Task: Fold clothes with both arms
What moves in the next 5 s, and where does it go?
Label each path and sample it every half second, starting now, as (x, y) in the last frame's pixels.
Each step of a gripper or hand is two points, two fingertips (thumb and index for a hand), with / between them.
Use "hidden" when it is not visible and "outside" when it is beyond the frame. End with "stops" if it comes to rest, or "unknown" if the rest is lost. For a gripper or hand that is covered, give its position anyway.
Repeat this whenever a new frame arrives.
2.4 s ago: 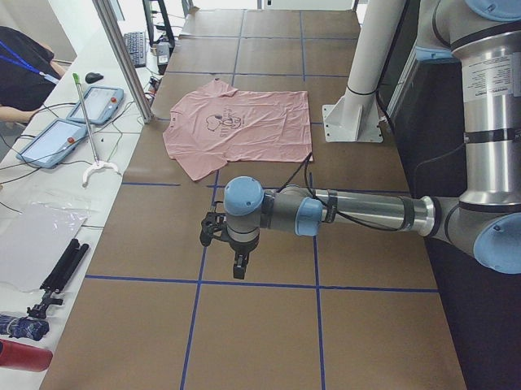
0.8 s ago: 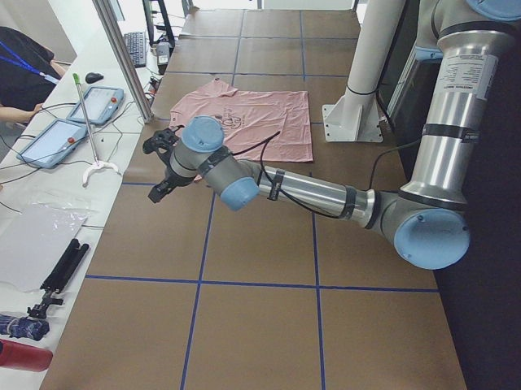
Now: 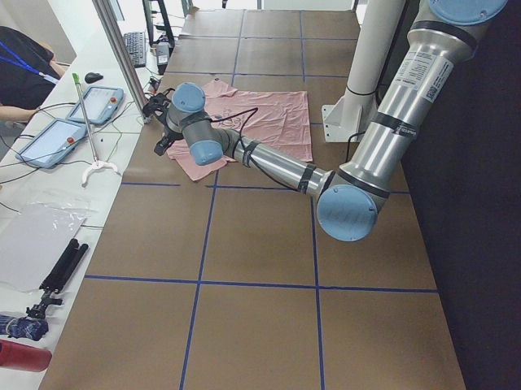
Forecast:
hand on the right: (63, 71)/(67, 76) (65, 66)/(73, 63) (65, 65)/(73, 61) (65, 65)/(73, 61) (64, 65)/(72, 61) (64, 65)/(72, 62) (64, 65)/(72, 62) (64, 67)/(71, 66) stops
robot's left gripper: (163, 152)/(179, 136) (170, 150)/(184, 133) (172, 150)/(186, 134) (175, 151)/(188, 135) stops
robot's right gripper: (224, 12)/(224, 7) (215, 44)/(218, 38) (211, 73)/(214, 67) (212, 81)/(215, 76) (213, 82)/(215, 78) (215, 83)/(218, 78) (217, 84)/(218, 80) (215, 81)/(215, 81) (212, 82)/(212, 81) (209, 91)/(209, 91) (204, 94)/(208, 89)

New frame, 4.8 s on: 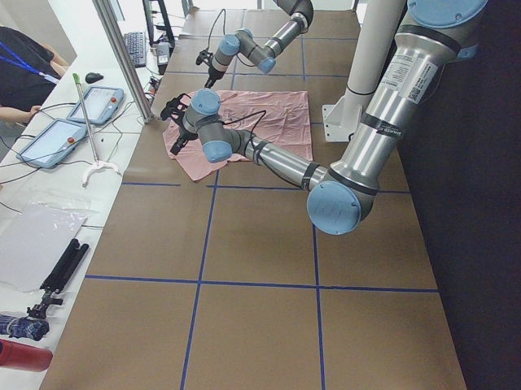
robot's left gripper: (176, 152)/(189, 136) (182, 156)/(195, 141) (187, 168)/(192, 156) (189, 179)/(192, 170) (188, 182)/(190, 173) (190, 182)/(193, 173) (193, 181)/(195, 174) (194, 180)/(195, 176) (194, 177)/(194, 177) (193, 158)/(194, 157) (193, 134)/(193, 134)
robot's right gripper: (207, 93)/(208, 91) (201, 89)/(206, 80) (207, 65)/(209, 56) (211, 59)/(212, 50) stops

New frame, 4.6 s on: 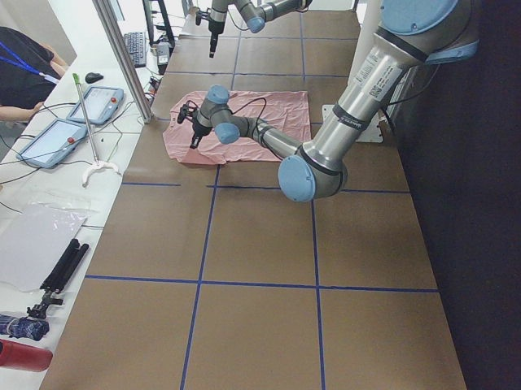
hand on the left: (39, 103)/(45, 105) (39, 104)/(44, 106) (39, 105)/(43, 107) (38, 109)/(42, 110) (37, 110)/(40, 113) (38, 110)/(40, 112) (38, 107)/(41, 109) (38, 105)/(42, 107) (38, 106)/(42, 108) (37, 109)/(40, 111) (35, 111)/(37, 114)
robot's left gripper: (193, 148)/(193, 148) (194, 133)/(194, 132) (200, 131)/(200, 131) (201, 131)/(202, 127) (212, 128)/(218, 116) (229, 125)/(237, 110) (258, 131)/(264, 116) (287, 151)/(289, 137) (298, 161)/(300, 148) (305, 161)/(306, 150) (308, 162)/(308, 152)
robot's right gripper: (212, 60)/(213, 51) (212, 60)/(213, 51) (212, 60)/(213, 52) (212, 61)/(213, 52) (216, 63)/(219, 55) (243, 75)/(247, 69) (281, 81)/(285, 75) (297, 86)/(299, 80) stops

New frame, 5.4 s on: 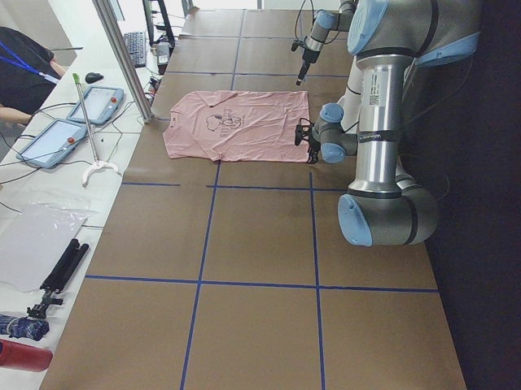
pink T-shirt: (238, 127) (238, 127) (238, 127) (238, 127) (238, 127) (238, 127) (238, 127) (238, 126) (242, 124) (245, 122) (252, 121)
hand on the left: (34, 113)/(36, 116) (36, 110)/(38, 113) (37, 107)/(41, 109) stops
hand on the right: (63, 71)/(68, 73) (63, 71)/(68, 73) (63, 71)/(68, 73) (63, 71)/(68, 73) (63, 71)/(68, 73) (63, 71)/(68, 73) (63, 71)/(68, 73) (58, 65)/(63, 67) (41, 41)/(46, 44) (23, 17)/(28, 21) (22, 10)/(27, 14)
robot's left gripper: (309, 163)/(309, 153) (310, 164)/(311, 156) (310, 161)/(311, 158) (311, 160)/(311, 159) (311, 158)/(311, 157) (311, 156)/(311, 156) (311, 155)/(311, 155) (311, 155)/(311, 155) (311, 155)/(312, 154) (316, 142)/(316, 142) (331, 102)/(331, 101)
robot's right gripper: (298, 86)/(301, 81) (298, 86)/(301, 81) (298, 86)/(300, 81) (298, 86)/(300, 81) (300, 89)/(303, 83) (305, 95)/(307, 90) (306, 97)/(308, 92) (306, 96)/(307, 93) (306, 94)/(306, 94) (308, 84)/(308, 84) (317, 55)/(317, 55)

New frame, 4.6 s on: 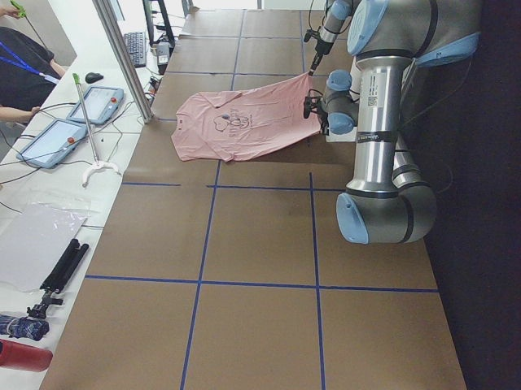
pink T-shirt: (246, 121) (255, 121) (258, 121) (252, 124) (245, 127) (242, 128) stops
hand on the right: (18, 10)/(23, 14) (24, 10)/(28, 15) (28, 11)/(32, 16) (29, 14)/(33, 19) (29, 16)/(35, 21) (41, 35)/(46, 40) (56, 59)/(61, 62) (63, 71)/(68, 73) stops
robot's left gripper: (321, 133)/(321, 132) (330, 94)/(330, 94) (309, 99)/(309, 99) (271, 109)/(271, 109) (238, 122)/(238, 122) (213, 140)/(214, 140) (206, 152)/(206, 152) (206, 157)/(210, 151) (218, 156)/(227, 141) (258, 153)/(262, 137) (269, 160)/(270, 149)
robot's right gripper: (310, 76)/(310, 76) (317, 51)/(317, 51) (301, 51)/(301, 51) (267, 54)/(267, 54) (241, 64)/(241, 64) (219, 79)/(219, 79) (214, 87)/(214, 86) (212, 90)/(214, 86) (216, 81)/(221, 72) (221, 75)/(225, 65) (221, 74)/(225, 65)

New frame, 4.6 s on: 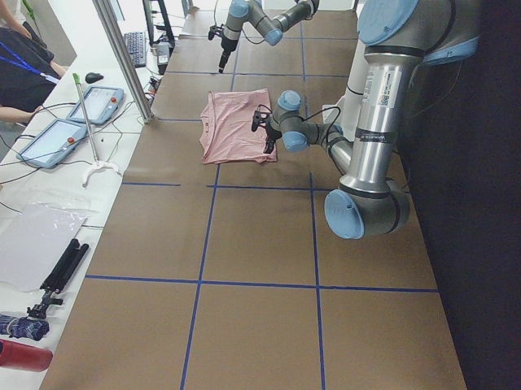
pink T-shirt: (239, 128) (239, 128) (239, 128) (238, 128) (229, 132) (215, 138) (203, 145) (202, 149) stops
hand on the left: (38, 107)/(42, 109) (39, 106)/(43, 108) (39, 105)/(43, 107) (39, 105)/(43, 107) (39, 105)/(43, 107) (39, 105)/(43, 108) (39, 106)/(43, 108) (39, 106)/(43, 108) (39, 106)/(43, 108) (45, 98)/(47, 102) (53, 67)/(54, 71)
hand on the right: (63, 71)/(68, 73) (63, 71)/(68, 73) (63, 71)/(68, 73) (63, 71)/(68, 73) (63, 70)/(68, 73) (63, 70)/(68, 73) (63, 70)/(68, 72) (63, 69)/(68, 72) (63, 69)/(68, 71) (59, 59)/(67, 64) (73, 45)/(79, 53)
robot's left gripper: (265, 154)/(268, 141) (269, 160)/(270, 150) (269, 158)/(269, 153) (269, 156)/(269, 156) (245, 163)/(245, 163) (198, 168)/(198, 168) (158, 171)/(158, 170) (154, 180)/(161, 173) (161, 167)/(174, 155) (171, 163)/(183, 150) (173, 164)/(185, 151)
robot's right gripper: (221, 74)/(225, 65) (221, 74)/(225, 65) (221, 74)/(225, 65) (221, 74)/(225, 65) (221, 74)/(225, 65) (222, 75)/(226, 66) (222, 75)/(226, 66) (222, 77)/(227, 69) (228, 95)/(236, 88) (230, 111)/(237, 106) (236, 117)/(243, 111)

